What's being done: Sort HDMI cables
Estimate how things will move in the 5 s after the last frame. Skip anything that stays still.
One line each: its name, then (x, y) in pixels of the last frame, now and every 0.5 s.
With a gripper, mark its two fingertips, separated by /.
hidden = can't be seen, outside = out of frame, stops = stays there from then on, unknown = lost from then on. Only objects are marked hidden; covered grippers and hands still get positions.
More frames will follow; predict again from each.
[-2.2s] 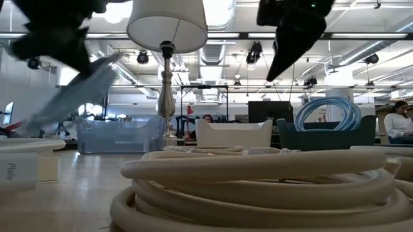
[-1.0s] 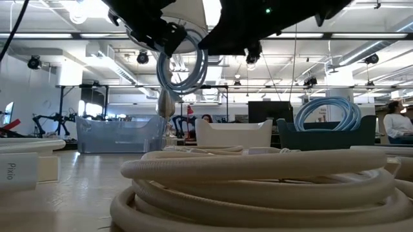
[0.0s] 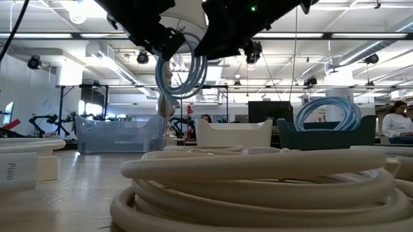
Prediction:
light blue coiled cable: (181, 67) (179, 67) (193, 69) (206, 70) (227, 75) (275, 90) (314, 104) (318, 113) (322, 123) (324, 127) (324, 127)
robot's left gripper: (164, 52)/(167, 54) (163, 51)/(166, 53) (169, 49)/(172, 51) (175, 56)/(177, 58) (175, 57)/(181, 61) (174, 59)/(179, 63) (173, 63)/(178, 67) (173, 63)/(178, 67) (173, 63)/(178, 68) (183, 74)/(186, 78) (192, 90)/(195, 89)
robot's right gripper: (195, 57)/(203, 60) (194, 56)/(201, 60) (193, 55)/(200, 59) (205, 69)/(206, 69) (241, 67)/(242, 67) (302, 64)/(303, 65) (323, 99)/(324, 100) (326, 101)/(330, 101) (345, 97)/(352, 96) (302, 63)/(307, 67) (278, 90)/(283, 92)

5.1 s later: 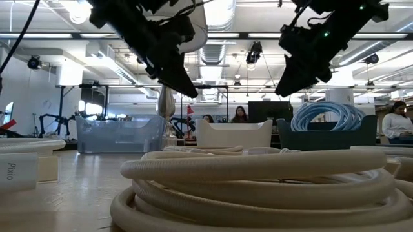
white coiled cable: (203, 153) (204, 151) (205, 149) (206, 147) (179, 102) (157, 82) (140, 98) (123, 114) (118, 119) (125, 119) (126, 132)
robot's left gripper: (191, 94)/(194, 93) (196, 123)/(199, 122) (195, 153)/(199, 155) (198, 148)/(199, 148) (196, 87)/(196, 87) (135, 74)/(136, 75) (118, 84)/(119, 85) (109, 97)/(110, 98) (105, 97)/(111, 101) (116, 89)/(123, 95) (117, 101)/(123, 106)
robot's right gripper: (276, 94)/(281, 96) (261, 87)/(264, 87) (256, 77)/(258, 77) stops

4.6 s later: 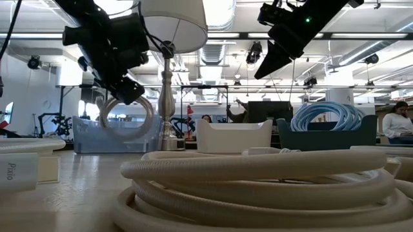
white coiled cable: (126, 119) (126, 135) stops
white braided coiled cable: (263, 192) (263, 192) (263, 192) (263, 192) (263, 192) (258, 191) (241, 189) (244, 173) (265, 149) (277, 126) (261, 110)
robot's left gripper: (119, 93)/(125, 99) (117, 98)/(124, 103) (148, 92)/(153, 94) (172, 78)/(178, 78) (173, 78)/(178, 78) (177, 71)/(182, 71) (181, 61)/(186, 61) (182, 59)/(186, 60) (181, 61)/(186, 61) (180, 65)/(184, 66) (182, 73)/(186, 71)
robot's right gripper: (256, 78)/(258, 78) (256, 79)/(257, 79) (260, 87)/(261, 92) (256, 56)/(257, 67) (280, 134)/(285, 139) (288, 131)/(290, 138) (296, 189)/(295, 191) (290, 151)/(289, 151) (275, 127)/(275, 128) (279, 165)/(279, 163) (271, 155)/(271, 154)

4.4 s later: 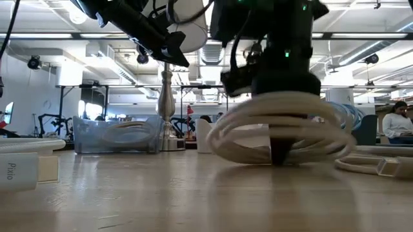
white braided coiled cable: (281, 129) (264, 113) (247, 98) (230, 82) (221, 79) (214, 77) (210, 75) (203, 80) (199, 90) (176, 93) (148, 95)
robot's left gripper: (180, 64)/(185, 65) (180, 69)/(184, 69) (179, 84)/(180, 77) (185, 68)/(185, 57) (184, 66)/(185, 55) (184, 65)/(184, 54) (186, 62)/(184, 42) (187, 67)/(187, 54) (185, 75)/(185, 73) (175, 73)/(175, 71) (130, 56)/(130, 55)
robot's right gripper: (280, 166)/(280, 163) (276, 161)/(275, 160) (245, 103)/(245, 101) (232, 74)/(233, 72) (217, 67)/(218, 65) (218, 68)/(218, 66) (216, 67)/(216, 65) (207, 62)/(208, 60) (205, 62)/(209, 59) (209, 60)/(215, 56) (212, 68)/(217, 66)

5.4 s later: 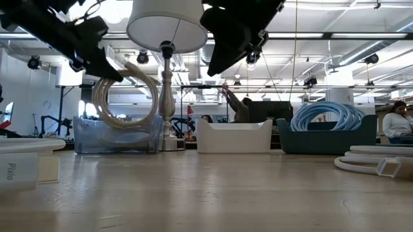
white braided coiled cable: (126, 96) (127, 106) (129, 115) (130, 123) (127, 125) (130, 126) (133, 127) (133, 128) (133, 128) (135, 123) (133, 123)
robot's left gripper: (119, 76)/(120, 75) (125, 88)/(125, 88) (124, 87)/(126, 86) (125, 82)/(127, 82) (126, 73)/(124, 70) (125, 110)/(125, 110) (132, 103)/(132, 103) (136, 97)/(136, 96) (133, 112)/(133, 112) (139, 113)/(139, 114) (140, 97)/(140, 97)
robot's right gripper: (211, 73)/(217, 71) (209, 72)/(214, 71) (209, 72)/(214, 71) (209, 73)/(214, 72) (210, 74)/(214, 73) (209, 73)/(213, 72) (209, 74)/(213, 73) (208, 75)/(212, 74) (208, 74)/(211, 74) (210, 77)/(213, 76) (215, 85)/(217, 84)

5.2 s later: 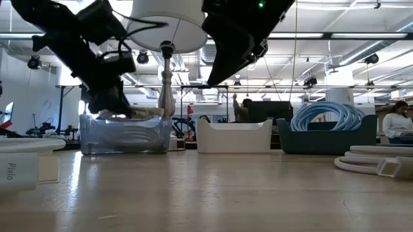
white cable with capped connectors: (382, 162) (382, 162) (382, 162) (382, 162) (370, 161) (355, 165) (350, 164) (332, 149) (291, 115) (250, 80) (241, 50)
robot's left gripper: (131, 110)/(131, 112) (133, 118)/(132, 123) (151, 90)/(152, 93) (144, 100)/(144, 103) (146, 101)/(146, 103) (159, 84)/(159, 86) (160, 82)/(160, 85) (166, 77)/(166, 78) (172, 65)/(171, 54) (170, 96)/(171, 85) (196, 66)/(193, 54)
robot's right gripper: (211, 83)/(214, 82) (210, 83)/(214, 82) (227, 90)/(232, 91) (356, 134)/(363, 134) (355, 169)/(364, 174) (306, 143)/(318, 151) (297, 171)/(310, 179) (284, 167)/(285, 168) (215, 100)/(215, 100) (229, 85)/(229, 85) (222, 49)/(222, 49)

